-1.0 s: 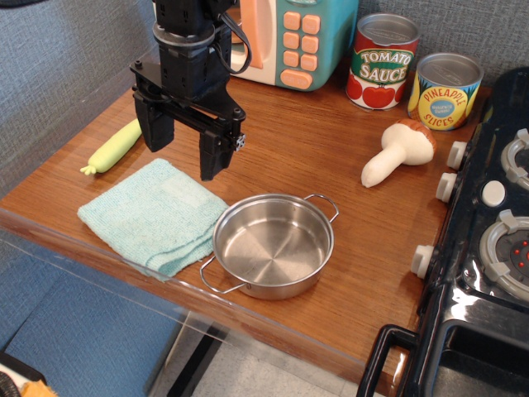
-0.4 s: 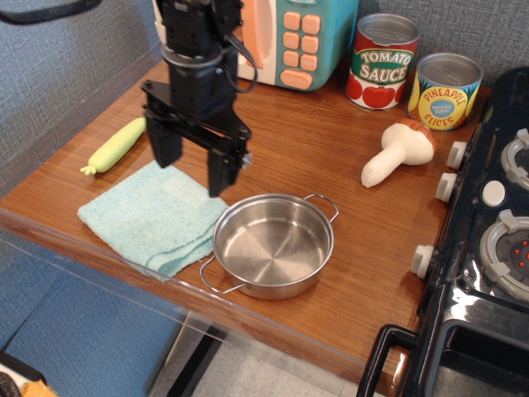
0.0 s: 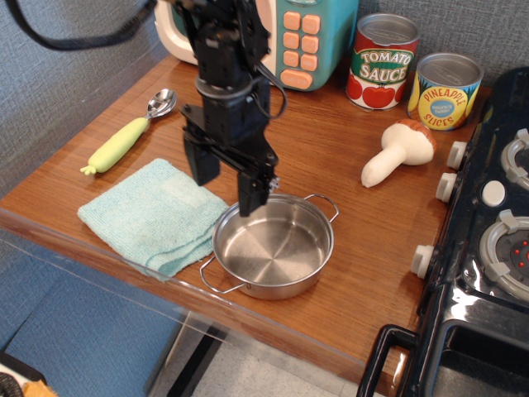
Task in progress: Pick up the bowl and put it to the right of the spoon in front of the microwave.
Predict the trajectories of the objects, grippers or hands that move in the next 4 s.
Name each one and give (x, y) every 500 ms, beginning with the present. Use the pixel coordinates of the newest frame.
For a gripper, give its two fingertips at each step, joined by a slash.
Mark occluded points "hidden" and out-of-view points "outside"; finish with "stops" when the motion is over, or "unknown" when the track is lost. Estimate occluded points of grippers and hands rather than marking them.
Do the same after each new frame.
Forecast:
steel bowl with handles: (272, 246) (276, 243) (289, 232) (303, 186) (273, 105) (238, 118) (230, 123) (230, 126) (230, 128)
black robot gripper: (204, 184)/(246, 215) (235, 205)/(260, 228) (255, 207)/(266, 219) (255, 166)/(264, 175) (228, 95)/(236, 103) (196, 108)/(204, 115) (183, 96)/(201, 107) (175, 78)/(206, 94) (159, 56)/(201, 75)

